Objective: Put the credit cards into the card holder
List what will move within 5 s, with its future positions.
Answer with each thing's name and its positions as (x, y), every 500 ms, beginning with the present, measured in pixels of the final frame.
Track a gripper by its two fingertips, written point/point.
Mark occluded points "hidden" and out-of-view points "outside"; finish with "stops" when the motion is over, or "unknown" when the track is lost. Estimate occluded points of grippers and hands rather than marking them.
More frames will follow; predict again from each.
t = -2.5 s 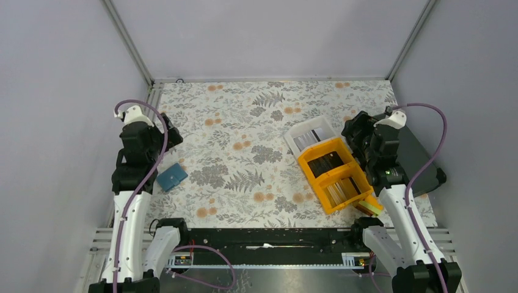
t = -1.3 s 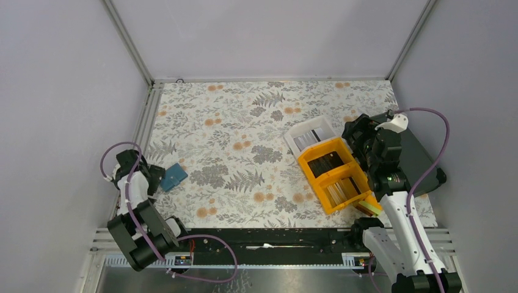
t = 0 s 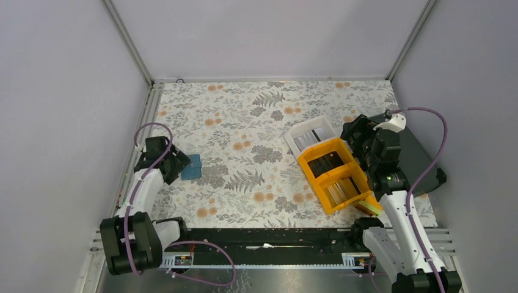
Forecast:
blue card holder: (191, 167) (198, 159) (204, 151) (211, 143) (234, 146) (258, 149) (267, 155) (265, 161) (260, 169) (259, 175) (257, 178)
robot's left gripper: (177, 175)/(188, 162) (179, 179)/(187, 171) (195, 173)/(196, 172) (208, 153)/(209, 153) (245, 153)/(245, 153) (257, 155)/(261, 159) (265, 152)/(266, 155) (261, 156)/(261, 157) (259, 168)/(260, 169) (260, 173)/(261, 174) (259, 176)/(259, 176)
robot's right gripper: (346, 124)/(366, 133) (346, 124)/(366, 133) (346, 124)/(366, 133) (320, 126)/(338, 128) (267, 142)/(275, 138) (268, 138)/(268, 138) (266, 144)/(266, 143) (270, 148)/(276, 137) (268, 165)/(270, 158) (265, 179)/(266, 173) (263, 184)/(264, 179)

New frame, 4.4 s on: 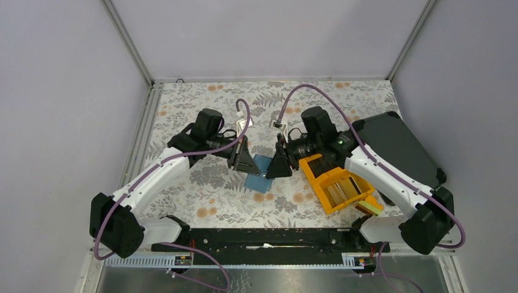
blue card holder: (260, 174) (258, 178) (256, 174) (254, 170) (253, 163) (253, 154) stops
robot's left gripper: (260, 172)/(261, 172) (260, 176)/(260, 176) (257, 174)/(257, 175) (254, 166)/(254, 166) (251, 160)/(252, 160) (250, 151)/(250, 151) stops
robot's right gripper: (266, 177)/(267, 171) (264, 183)/(265, 177) (262, 180)/(262, 180) (260, 176)/(260, 176) (260, 181)/(265, 170) (253, 160)/(265, 153) (267, 155)/(276, 150) (263, 158)/(267, 153) (263, 157)/(267, 153) (264, 157)/(267, 153) (262, 161)/(265, 157)

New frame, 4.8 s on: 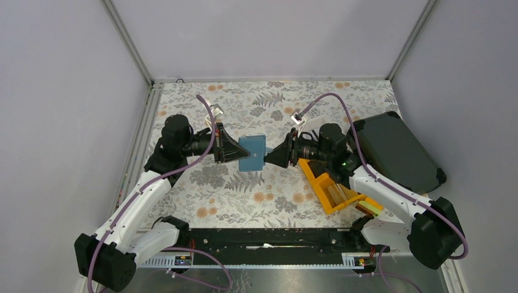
blue card holder: (252, 154) (253, 156) (255, 155) (256, 154) (258, 153) (258, 154) (257, 153) (255, 153) (254, 176) stops
robot's left gripper: (250, 152)/(250, 153) (251, 153)/(251, 154) (247, 150)/(256, 156) (246, 149)/(260, 157) (246, 158)/(262, 164) (243, 157)/(258, 163) (244, 158)/(250, 160) (244, 157)/(245, 158) (245, 183)/(245, 183) stops
robot's right gripper: (263, 158)/(267, 154) (262, 162)/(263, 158) (262, 158)/(262, 158) (267, 158)/(267, 158) (261, 158)/(261, 158) (262, 158)/(262, 158) (263, 157)/(263, 157) (265, 158)/(269, 157) (273, 166)/(280, 166) (267, 176)/(271, 176) (267, 182)/(270, 182)

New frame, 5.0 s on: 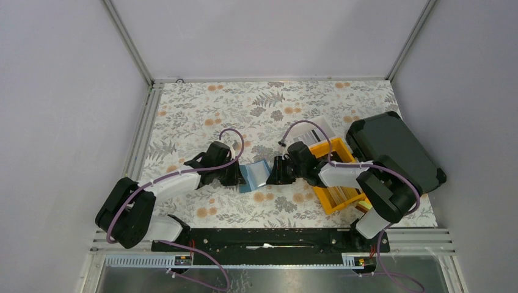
blue card holder: (255, 176) (255, 176) (255, 176) (249, 172) (249, 173) (248, 171) (247, 169) (247, 168) (246, 164) (247, 161) (252, 168)
robot's left gripper: (245, 183)/(245, 183) (244, 184)/(245, 184) (244, 183)/(245, 183) (231, 171)/(242, 169) (230, 170)/(242, 168) (222, 170)/(235, 168) (221, 170)/(238, 169) (221, 162)/(235, 162) (229, 159)/(232, 159) (232, 162)/(233, 162) (245, 176)/(246, 176)
robot's right gripper: (267, 182)/(270, 182) (265, 179)/(268, 179) (256, 178)/(259, 178) (252, 180)/(254, 180) (246, 178)/(248, 177) (238, 166)/(241, 166) (234, 160)/(238, 159) (234, 158)/(239, 157) (235, 158)/(241, 157) (250, 149)/(258, 148) (271, 154)/(283, 151)

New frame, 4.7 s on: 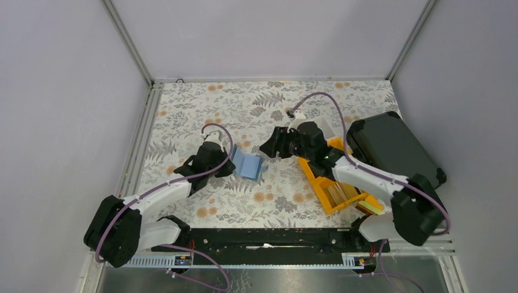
blue card holder: (246, 163) (257, 173) (268, 182) (269, 184) (266, 184) (263, 183) (260, 182) stops
robot's left gripper: (234, 167)/(234, 166) (248, 184)/(250, 184) (238, 180)/(255, 178) (247, 170)/(263, 172) (251, 177)/(252, 177) (233, 178)/(252, 177) (247, 169)/(265, 168) (251, 175)/(268, 174) (245, 175)/(261, 174) (237, 180)/(249, 179) (234, 184)/(243, 183)
robot's right gripper: (260, 147)/(271, 146) (273, 164)/(284, 162) (278, 176)/(290, 175) (283, 187)/(293, 187) (284, 184)/(284, 184) (278, 175)/(278, 175) (277, 176)/(277, 176) (277, 176)/(277, 176) (279, 177)/(279, 177) (279, 178)/(279, 178) (282, 180)/(282, 180)

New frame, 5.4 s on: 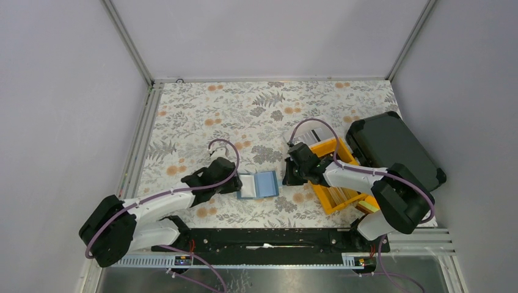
blue card holder: (258, 185) (258, 183) (257, 181) (253, 179) (249, 177) stops
robot's left gripper: (232, 184)/(241, 183) (241, 184)/(242, 184) (240, 179)/(240, 179) (236, 176)/(236, 176) (234, 174)/(234, 174) stops
robot's right gripper: (284, 182)/(284, 182) (284, 183)/(284, 183) (283, 165)/(296, 163) (317, 148)/(329, 149) (328, 156)/(337, 153) (327, 161)/(336, 157) (323, 160)/(334, 156) (329, 158)/(334, 156) (335, 152)/(337, 152) (340, 150)/(341, 150) (338, 153)/(338, 153)

